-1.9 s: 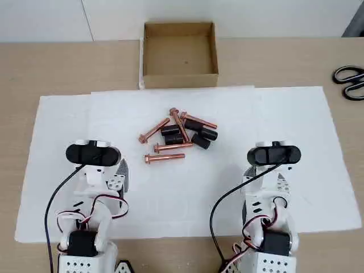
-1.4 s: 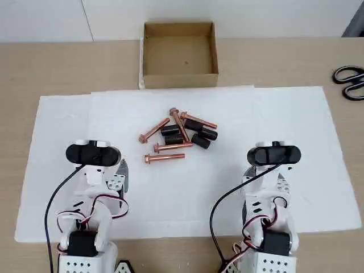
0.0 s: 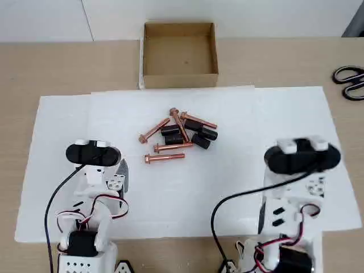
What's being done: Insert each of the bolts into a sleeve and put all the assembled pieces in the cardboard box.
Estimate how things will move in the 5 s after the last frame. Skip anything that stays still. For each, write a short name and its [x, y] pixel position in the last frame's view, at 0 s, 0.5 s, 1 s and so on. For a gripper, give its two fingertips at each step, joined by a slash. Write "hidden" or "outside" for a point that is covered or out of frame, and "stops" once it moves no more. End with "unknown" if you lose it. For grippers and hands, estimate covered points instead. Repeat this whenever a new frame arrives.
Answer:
black sleeve: [208, 134] [208, 134] hidden [208, 134] [208, 134] [208, 134] [208, 134] hidden hidden hidden [207, 143]
black sleeve: [201, 141] [201, 141] [201, 141] [201, 141] [201, 142] [200, 142] [200, 143] [198, 145] [197, 147] [196, 148] [196, 150]
right gripper: [275, 155]/[282, 155] [271, 132]/[278, 132] [221, 129]/[228, 126] [206, 135]/[215, 126] [204, 138]/[214, 127] [203, 140]/[214, 128] [202, 141]/[214, 128] [201, 143]/[213, 131] [200, 145]/[213, 133] [201, 145]/[212, 136] [202, 146]/[212, 138]

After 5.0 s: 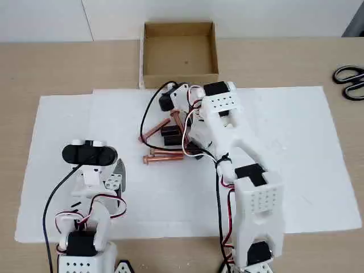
black sleeve: [207, 143] [209, 141] [230, 143] [227, 153] [227, 152] [228, 149] [231, 144] [247, 140] [257, 139] stops
left gripper: [115, 158]/[120, 159] [115, 158]/[120, 159] [115, 158]/[120, 159] [115, 158]/[120, 159] [115, 158]/[120, 159] [115, 158]/[120, 159] [115, 158]/[120, 159] [114, 155]/[119, 155] [114, 147]/[119, 148] [116, 138]/[122, 139] [118, 129]/[124, 130]
right gripper: [202, 146]/[212, 138] [204, 144]/[214, 136] [224, 143]/[235, 139] [221, 156]/[234, 151] [221, 155]/[234, 150] [222, 150]/[234, 146] [225, 144]/[237, 140] [241, 138]/[252, 136] [250, 136]/[262, 135] stops

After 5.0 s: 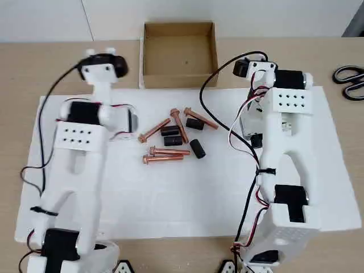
copper bolt: [163, 159] [163, 159] [163, 159] [163, 159] [163, 159] [159, 159] [155, 157] [147, 153] [138, 153] [127, 154] [127, 157]
left gripper: [118, 129]/[124, 130] [132, 144]/[141, 140] [146, 160]/[158, 150] [149, 164]/[162, 152] [150, 163]/[161, 152] [154, 160]/[159, 154] [151, 158]/[156, 153] [143, 154]/[148, 149] [134, 153]/[140, 150] [124, 152]/[131, 152] [124, 155]/[131, 155]

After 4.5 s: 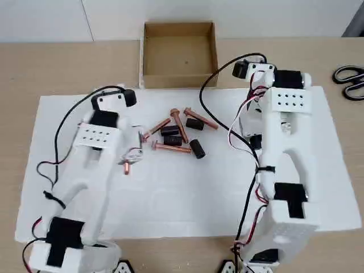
black sleeve: [256, 140] [256, 141] [256, 142] [255, 142] [255, 142] [255, 142] [254, 134] hidden [227, 138] hidden [204, 147]
copper bolt: [127, 154] [127, 157] [127, 160] [127, 164] [127, 158] [126, 152] [121, 139] [114, 137] [115, 127] [115, 114] [129, 105]
left gripper: [124, 152]/[131, 152] [124, 155]/[131, 155] [124, 158]/[131, 159] [125, 161]/[131, 163] [124, 155]/[131, 157] [123, 149]/[130, 150] [118, 136]/[125, 138] [110, 134]/[118, 135] [111, 123]/[119, 123] [111, 109]/[119, 109] [124, 100]/[133, 101]
right gripper: [250, 138]/[262, 137] [249, 138]/[261, 138] [249, 139]/[261, 138] [249, 139]/[261, 139] [249, 139]/[261, 139] [249, 139]/[261, 139] [248, 132]/[260, 131] [230, 136]/[243, 133] [220, 140]/[233, 135] [198, 147]/[210, 141] [195, 147]/[209, 142]

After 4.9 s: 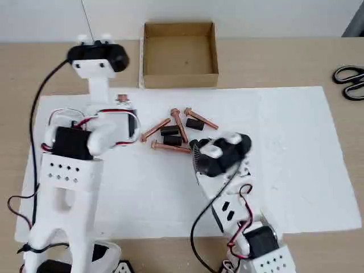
black sleeve: [204, 146] [202, 152] [200, 153] [195, 156] [190, 159] [185, 162] [182, 163] [180, 164] [180, 164] [180, 164] hidden
copper bolt: [122, 110] [154, 85] [137, 111] [152, 117] [166, 123] [175, 129] [175, 133] [176, 136] [176, 140] [176, 145] [177, 149]
left gripper: [118, 105]/[126, 106] [150, 82]/[161, 83] [131, 109]/[146, 109] [146, 115]/[160, 116] [161, 120]/[173, 122] [170, 126]/[182, 128] [171, 130]/[182, 132] [171, 133]/[182, 134] [171, 136]/[182, 138] [171, 140]/[182, 142] [172, 145]/[183, 147]
right gripper: [196, 146]/[209, 142] [193, 151]/[208, 146] [191, 152]/[205, 147] [187, 155]/[200, 149] [182, 158]/[195, 152] [178, 160]/[191, 154] [176, 162]/[188, 156] stops

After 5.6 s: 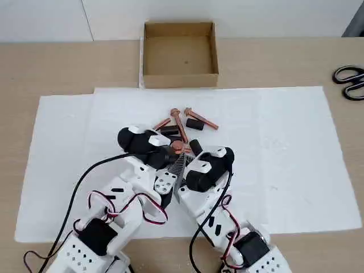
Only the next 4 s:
black sleeve: hidden hidden [184, 164] [207, 155] hidden hidden [205, 47] hidden [192, 73]
copper bolt: [177, 154] [180, 156] [183, 159] [207, 151] [216, 106] [205, 32] [205, 44] hidden [185, 67]
left gripper: [172, 150]/[184, 153] [150, 145]/[162, 148] [127, 140]/[141, 142] [103, 141]/[114, 142] [96, 146]/[103, 146] [98, 148]/[104, 148] stops
right gripper: [175, 163]/[187, 156] [175, 162]/[188, 155] [175, 160]/[190, 154] [199, 151]/[214, 146] [209, 108]/[223, 104] [199, 35]/[212, 32] [199, 48]/[210, 45] [198, 51]/[218, 47] [198, 33]/[218, 29]

